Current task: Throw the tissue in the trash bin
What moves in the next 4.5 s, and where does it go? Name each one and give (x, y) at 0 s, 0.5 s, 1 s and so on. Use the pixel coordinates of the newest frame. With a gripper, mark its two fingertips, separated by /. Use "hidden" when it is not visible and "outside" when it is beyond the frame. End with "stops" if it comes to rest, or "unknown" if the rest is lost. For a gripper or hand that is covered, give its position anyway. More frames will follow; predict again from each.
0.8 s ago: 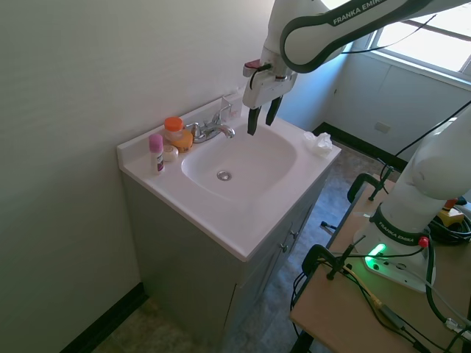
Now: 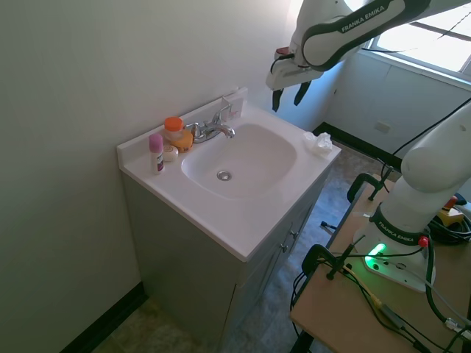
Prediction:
crumpled white tissue: (318, 143) (318, 144) (319, 145) (320, 145) (319, 146) (317, 137) (321, 118) (315, 121) hidden hidden
gripper: (296, 102)/(277, 108) (326, 125)/(308, 131) (325, 139)/(307, 145) (323, 140)/(308, 144) (318, 139)/(308, 143) (312, 134)/(310, 135) (324, 107)/(324, 107) (315, 115)/(315, 115) (310, 122)/(310, 122) (312, 119)/(305, 118)

